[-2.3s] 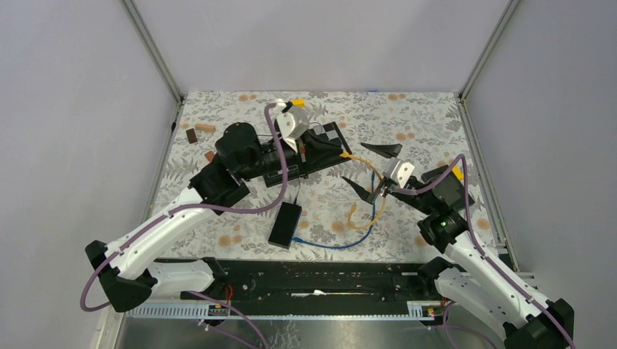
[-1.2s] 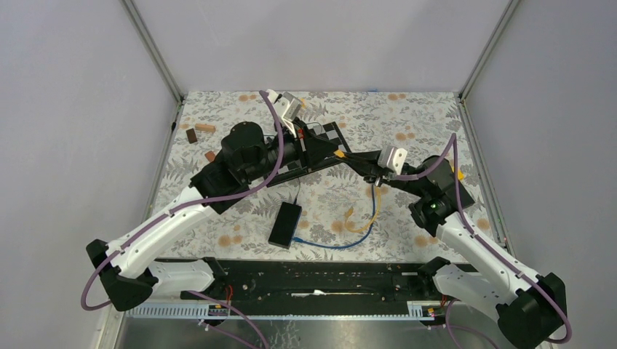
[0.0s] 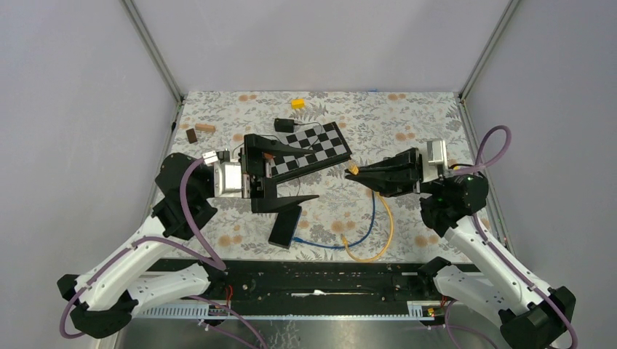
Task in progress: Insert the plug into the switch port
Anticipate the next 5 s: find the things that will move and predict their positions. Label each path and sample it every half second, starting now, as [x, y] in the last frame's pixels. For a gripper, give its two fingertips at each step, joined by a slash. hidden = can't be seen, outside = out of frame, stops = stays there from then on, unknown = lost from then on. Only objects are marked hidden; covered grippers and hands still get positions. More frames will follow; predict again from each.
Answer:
yellow ethernet cable: [374, 222] [381, 228] [381, 229] [376, 227] [375, 226] [372, 222] [368, 205] [362, 188] [351, 184] [341, 183] [340, 184]
robot's left gripper: [316, 152]/[319, 193] [324, 162]/[322, 203] [334, 159]/[331, 195] [343, 166]/[339, 189] [347, 174]/[345, 183] [345, 173]/[345, 174] [344, 165]/[344, 166] [336, 141]/[336, 141] [326, 136]/[327, 136] stops
robot's right gripper: [346, 172]/[346, 172] [352, 182]/[352, 182] [344, 184]/[344, 184] [340, 184]/[340, 184] [338, 184]/[338, 184] [336, 179]/[336, 175] [336, 181]/[339, 151] [348, 165]/[363, 139] [348, 134]/[376, 134] [354, 152]/[383, 153] [348, 156]/[375, 154]

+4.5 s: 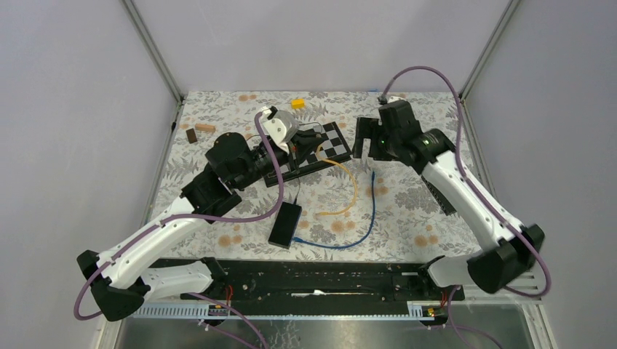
yellow ethernet cable: [340, 183] [341, 184] [351, 189] [356, 211] [357, 213] [356, 213] [356, 213] [356, 215] [360, 218] [370, 217] [376, 223]
robot's left gripper: [323, 136]/[323, 136] [324, 139]/[325, 140] [318, 145]/[319, 145] [324, 176]/[324, 176] [325, 179]/[325, 179] [325, 178]/[325, 178] [325, 176]/[325, 177] [325, 177]/[325, 177] [326, 152]/[325, 200] stops
robot's right gripper: [353, 152]/[382, 153] [348, 155]/[375, 153] [343, 157]/[357, 133] [328, 180]/[330, 150] [314, 191]/[314, 176] [315, 184]/[316, 174] [318, 187]/[319, 172] [320, 181]/[320, 177] [324, 177]/[325, 172] [341, 172]/[343, 168] [354, 185]/[355, 180]

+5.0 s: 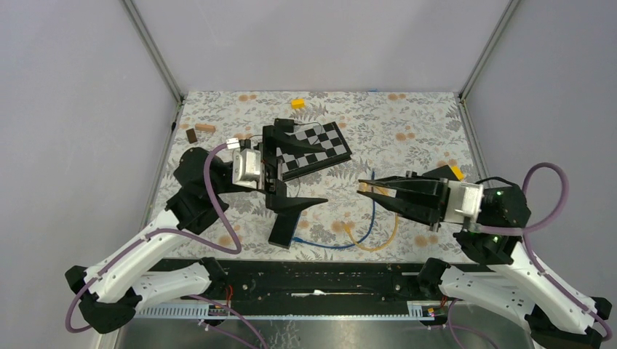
yellow ethernet cable: [377, 224] [369, 229] [362, 211] [369, 192] [375, 226] [372, 248] [365, 255] [361, 254] stops
robot's left gripper: [327, 151]/[328, 197] [323, 141]/[331, 183] [276, 112]/[299, 123] [250, 162]/[274, 153] [257, 186]/[280, 178] [264, 210]/[285, 204] [271, 218]/[288, 214] [275, 219]/[289, 216] stops
robot's right gripper: [355, 186]/[356, 181] [349, 184]/[349, 178] [328, 154]/[330, 150] [354, 151]/[355, 148] [334, 206]/[336, 203] [321, 232]/[322, 230] [312, 235]/[313, 232] [305, 231]/[306, 228] stops

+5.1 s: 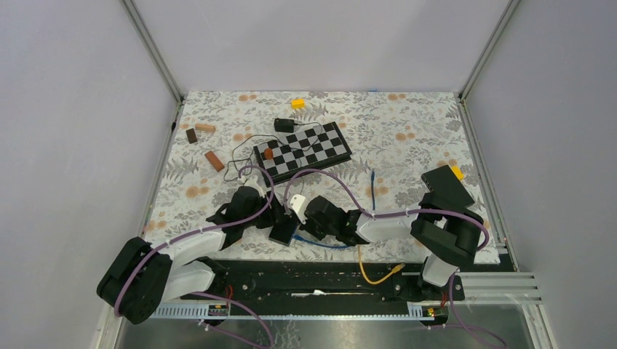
black network switch: [286, 223] [286, 223] [286, 223] [287, 223] [288, 222] [288, 221] [288, 221] [289, 220] [291, 219] [294, 217] [295, 214]
robot's left gripper: [278, 218]/[290, 215] [276, 218]/[288, 214] [277, 218]/[289, 214] [279, 218]/[289, 215] [280, 217]/[289, 214] [280, 216]/[289, 213] [281, 215]/[290, 213] [282, 215]/[290, 213] [285, 215]/[292, 213] [289, 213]/[297, 211] [290, 209]/[298, 209]

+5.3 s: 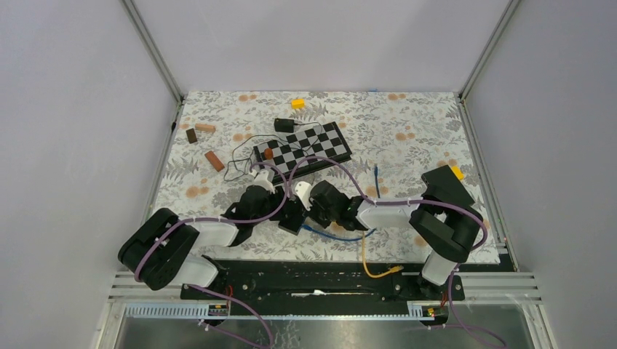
yellow ethernet cable: [359, 243] [357, 243] [356, 242] [355, 242] [355, 242] [355, 242] [355, 242] [355, 242] [348, 237] [341, 221] [337, 214]
robot's left gripper: [291, 208]/[299, 207] [289, 209]/[298, 209] [282, 208]/[295, 205] [270, 205]/[285, 201] [286, 180]/[305, 182] [318, 221]/[336, 240] [340, 246]/[357, 263] [358, 253]/[370, 266] [363, 240]/[365, 242] [356, 214]/[357, 215] [349, 196]/[350, 197]
robot's right gripper: [311, 217]/[312, 215] [312, 219]/[313, 216] [306, 218]/[308, 213] [308, 217]/[313, 205] [342, 187]/[360, 183] [361, 181]/[380, 182] [364, 183]/[383, 184] [366, 184]/[385, 185] [368, 182]/[388, 183] [367, 183]/[387, 183] [373, 179]/[393, 182]

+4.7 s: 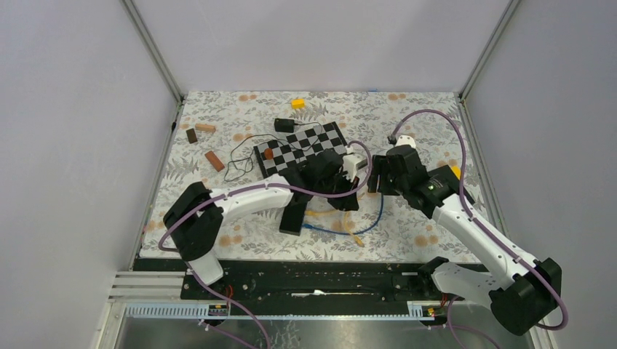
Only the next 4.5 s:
yellow ethernet cable: [339, 215] [336, 213] [334, 211] [333, 210] [331, 210] [328, 209] [330, 204] [335, 197] stops
robot's left gripper: [357, 207]/[358, 208] [344, 198]/[345, 200] [330, 201]/[331, 201] [328, 201]/[329, 201] [327, 203]/[327, 203] [326, 200]/[326, 200] [319, 195]/[332, 207] [312, 209]/[325, 216] [323, 207]/[326, 208] [321, 200]/[322, 201]
robot's right gripper: [369, 182]/[388, 183] [375, 177]/[395, 180] [355, 196]/[370, 187] [336, 207]/[346, 189] [333, 192]/[341, 175] [332, 187]/[332, 187] [340, 187]/[340, 187] [356, 181]/[356, 181] [357, 180]/[357, 180] [357, 176]/[373, 173]

